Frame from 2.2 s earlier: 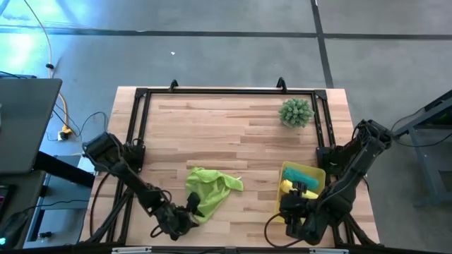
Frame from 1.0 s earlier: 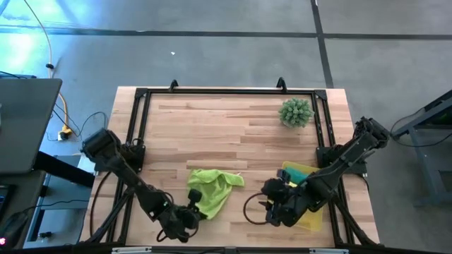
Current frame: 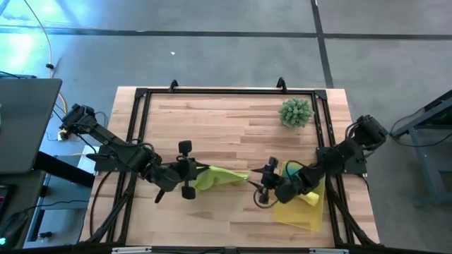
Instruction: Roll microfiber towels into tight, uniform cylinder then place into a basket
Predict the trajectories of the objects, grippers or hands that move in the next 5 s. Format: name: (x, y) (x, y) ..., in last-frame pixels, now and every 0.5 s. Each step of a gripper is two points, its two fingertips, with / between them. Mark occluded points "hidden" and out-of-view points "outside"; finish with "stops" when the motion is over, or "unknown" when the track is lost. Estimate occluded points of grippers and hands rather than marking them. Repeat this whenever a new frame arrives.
lime green microfiber towel: (215, 177) (213, 177) (212, 176) (213, 176) (216, 164) (217, 150) (215, 143) (214, 128) (217, 161) (216, 167) (215, 167)
robot's left gripper: (211, 166)/(211, 166) (211, 164)/(211, 164) (211, 164)/(211, 164) (208, 162)/(208, 162) (200, 152)/(200, 152) (193, 157)/(193, 157) (186, 124)/(186, 124) (188, 131)/(188, 131) (196, 182)/(196, 182) (197, 193)/(197, 193) (189, 173)/(189, 173)
robot's right gripper: (247, 181)/(250, 172) (244, 180)/(246, 170) (243, 178)/(244, 171) (243, 178)/(243, 178) (257, 155)/(257, 155) (257, 151)/(257, 151) (256, 116)/(256, 116) (254, 121)/(254, 121) (246, 179)/(246, 179) (246, 182)/(246, 182) (241, 160)/(241, 160)

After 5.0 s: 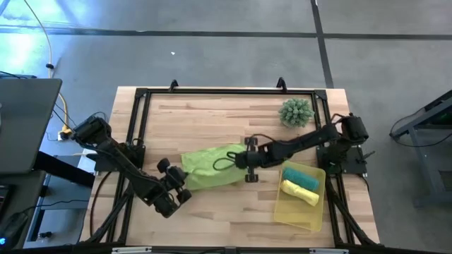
robot's left gripper: (189, 173)/(189, 173) (189, 167)/(189, 167) (187, 160)/(187, 160) (186, 155)/(186, 155) (185, 156)/(185, 156) (184, 156)/(184, 156) (182, 157)/(183, 158) (179, 155)/(183, 160) (187, 166)/(190, 170) (206, 187)/(207, 191) (199, 176)/(199, 181)
robot's right gripper: (241, 160)/(241, 160) (242, 152)/(242, 152) (239, 147)/(239, 147) (240, 147)/(240, 147) (241, 143)/(240, 139) (234, 154)/(235, 147) (236, 156)/(237, 150) (236, 156)/(237, 150) (236, 152)/(237, 146) (231, 133)/(232, 127) (230, 153)/(233, 148)

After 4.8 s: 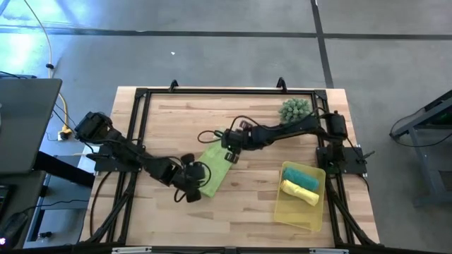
robot's left gripper: (204, 176)/(205, 181) (194, 179)/(194, 184) (204, 196)/(205, 201) (206, 198)/(205, 204) (205, 197)/(203, 203) (205, 198)/(203, 204) (205, 198)/(203, 204) (213, 203)/(211, 209) (216, 209)/(214, 215) (202, 197)/(199, 202) (201, 191)/(198, 196)
robot's right gripper: (230, 144)/(232, 138) (234, 154)/(237, 149) (229, 146)/(231, 140) (229, 175)/(227, 168) (227, 193)/(224, 187) (225, 195)/(222, 189) (226, 198)/(223, 192) (226, 198)/(223, 192) stops

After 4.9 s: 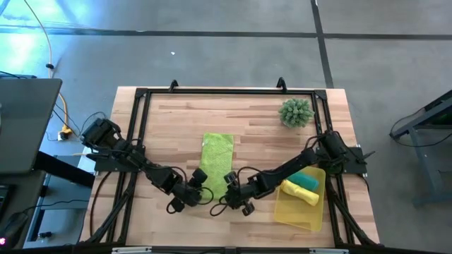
robot's left gripper: (202, 191)/(199, 195) (200, 197)/(198, 203) (200, 198)/(198, 203) (201, 197)/(199, 202) (203, 200)/(200, 205) (201, 208)/(198, 213) (202, 203)/(201, 209) (205, 187)/(205, 193) stops
robot's right gripper: (229, 199)/(226, 193) (227, 195)/(227, 195) (231, 202)/(228, 196) (227, 199)/(224, 194) (227, 198)/(227, 198) (223, 195)/(223, 195) (224, 184)/(224, 184) (226, 187)/(226, 187) (228, 187)/(228, 184) (227, 195)/(225, 190) (226, 192)/(224, 184)

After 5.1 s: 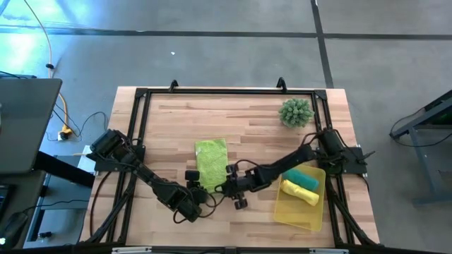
lime green microfiber towel: (213, 168) (213, 168) (215, 172) (216, 170) (217, 169) (216, 170) (214, 170) (216, 174) stops
robot's left gripper: (203, 188)/(203, 194) (202, 191)/(201, 197) (200, 201)/(200, 208) (203, 202)/(202, 208) (210, 189)/(210, 194) (209, 192)/(209, 192) (206, 194)/(207, 194) (209, 200)/(209, 200) stops
robot's right gripper: (226, 192)/(225, 185) (230, 189)/(229, 187) (229, 193)/(229, 193) (230, 189)/(230, 189) (230, 187)/(230, 187) (230, 187)/(230, 187) (229, 185)/(229, 183) (235, 200)/(233, 195) (232, 200)/(228, 192) (231, 195)/(228, 189) (234, 198)/(234, 198)

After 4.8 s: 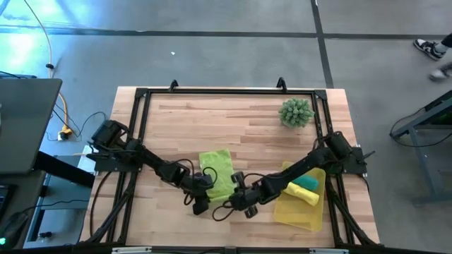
robot's left gripper: (209, 202)/(209, 202) (208, 203)/(208, 205) (206, 206)/(205, 210) (210, 199)/(209, 204) (212, 195)/(212, 199) (210, 203)/(209, 207) (211, 197)/(211, 206) (212, 191)/(213, 199) (211, 206)/(211, 207) (212, 199)/(212, 199) (210, 202)/(210, 202)

